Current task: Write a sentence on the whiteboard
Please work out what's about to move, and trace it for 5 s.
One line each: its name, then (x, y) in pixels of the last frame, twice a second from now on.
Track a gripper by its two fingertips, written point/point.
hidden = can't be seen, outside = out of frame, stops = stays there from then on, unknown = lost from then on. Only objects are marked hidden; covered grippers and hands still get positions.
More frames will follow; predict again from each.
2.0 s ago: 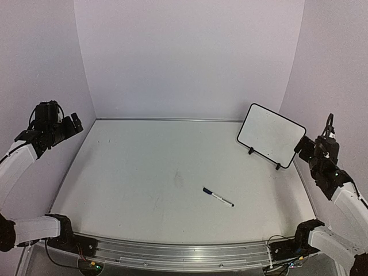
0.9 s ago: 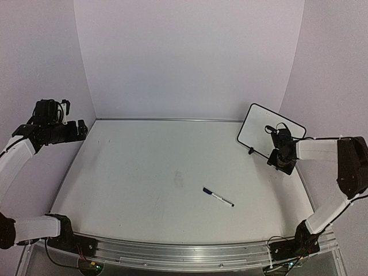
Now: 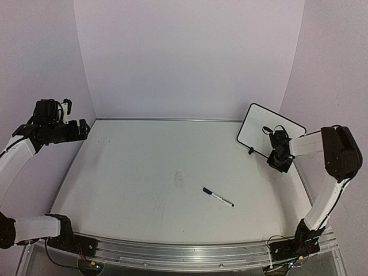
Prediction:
black-framed whiteboard: (271, 136) (271, 136) (265, 135) (239, 136) (209, 143) (187, 150) (182, 153) stops
white marker pen: (220, 198) (220, 198) (220, 198) (220, 198) (220, 198) (220, 198) (220, 198) (220, 198) (220, 198) (218, 197) (206, 190)
dark blue marker cap: (207, 191) (207, 191) (207, 191) (207, 191) (207, 191) (207, 191) (207, 191) (207, 191) (207, 191) (205, 190) (195, 181)
left gripper: (87, 136)/(90, 129) (87, 136)/(90, 129) (87, 136)/(90, 129) (88, 136)/(91, 130) (88, 137)/(92, 130) (89, 137)/(93, 131) (90, 138)/(94, 132) (93, 139)/(97, 133) (110, 140)/(112, 137) (117, 149)/(119, 145) (119, 145)/(121, 142)
right gripper: (274, 165)/(279, 167) (274, 165)/(279, 167) (271, 165)/(276, 167) (251, 167)/(256, 168) (229, 171)/(234, 171) (212, 177)/(215, 176) (207, 180)/(210, 178) (213, 185)/(211, 178) (225, 203)/(222, 195) (223, 204)/(224, 199) (211, 199)/(212, 195)

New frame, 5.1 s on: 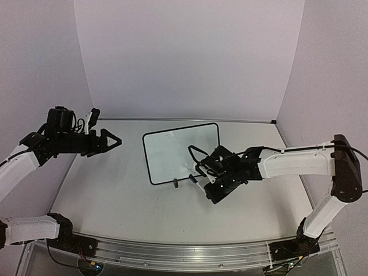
white marker pen: (202, 189) (174, 174) (166, 172) (167, 166) (170, 156) (172, 147) (172, 140) (171, 139) (172, 140) (173, 142) (177, 143)
dark blue marker cap: (193, 179) (162, 161) (154, 159) (154, 154) (155, 145) (155, 137) (153, 130) (152, 129) (153, 131) (155, 133) (145, 125)
left gripper: (120, 144)/(121, 141) (146, 154)/(148, 150) (153, 157)/(157, 151) (154, 151)/(158, 145) (155, 143)/(158, 138) (155, 134)/(156, 130) (151, 127)/(153, 124) (150, 126)/(151, 122) (151, 128)/(153, 124) (153, 130)/(154, 126) (143, 122)/(145, 118)
right gripper: (208, 197)/(209, 194) (179, 184)/(181, 180) (172, 181)/(174, 178) (170, 178)/(172, 174) (168, 172)/(171, 169) (168, 162)/(170, 158) (168, 146)/(171, 143) (163, 143)/(166, 139) (164, 142)/(166, 138) (165, 142)/(167, 138) (172, 143)/(173, 140)

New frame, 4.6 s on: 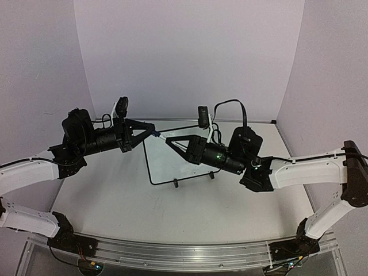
white marker pen: (173, 143) (178, 143) (185, 144) (191, 149) (196, 155) (198, 155) (202, 152) (209, 146) (210, 148) (210, 149) (201, 151)
dark blue marker cap: (155, 133) (142, 122) (131, 115) (129, 153) (126, 195) (130, 197) stops
left gripper: (154, 130)/(155, 126) (140, 119)/(141, 116) (128, 114)/(130, 110) (127, 152)/(129, 149) (125, 193)/(128, 190) (124, 195)/(133, 191) (120, 183)/(136, 177) (131, 158)/(141, 156) (145, 154)/(153, 152) (152, 154)/(159, 151) (153, 153)/(158, 150)
right gripper: (166, 142)/(167, 139) (173, 144)/(175, 140) (182, 146)/(184, 142) (188, 150)/(190, 147) (193, 156)/(194, 152) (194, 156)/(196, 152) (199, 153)/(200, 150) (205, 148)/(207, 145) (206, 150)/(208, 146) (206, 151)/(208, 148) (197, 152)/(199, 149)

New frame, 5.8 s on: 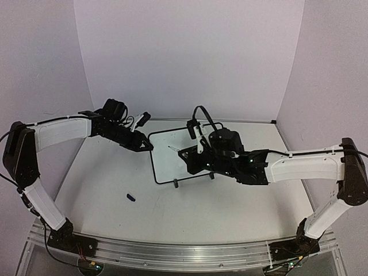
white marker pen: (182, 153) (172, 150) (168, 147) (167, 146) (165, 147) (164, 148) (166, 147) stops
right gripper: (178, 154)/(180, 151) (169, 151)/(171, 148) (165, 147)/(167, 145) (163, 146)/(166, 144) (162, 147)/(165, 145) (161, 148)/(164, 146) (163, 147)/(166, 144) stops

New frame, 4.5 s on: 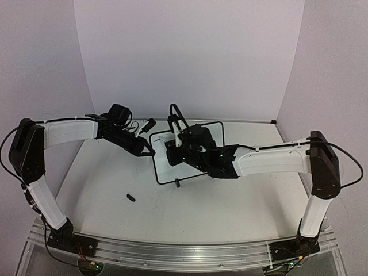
white marker pen: (167, 145) (167, 146) (167, 149) (168, 155) (168, 158) (168, 154) (172, 150) (173, 149) (173, 151) (174, 154) (175, 153)
right gripper: (164, 144)/(167, 142) (164, 145)/(167, 143) (164, 148)/(167, 145) (165, 154)/(168, 151) (166, 157)/(168, 155) (166, 153)/(168, 151) (169, 150)/(172, 147) (170, 149)/(173, 146) (170, 151)/(173, 148) (172, 152)/(175, 150) (173, 152)/(175, 150)

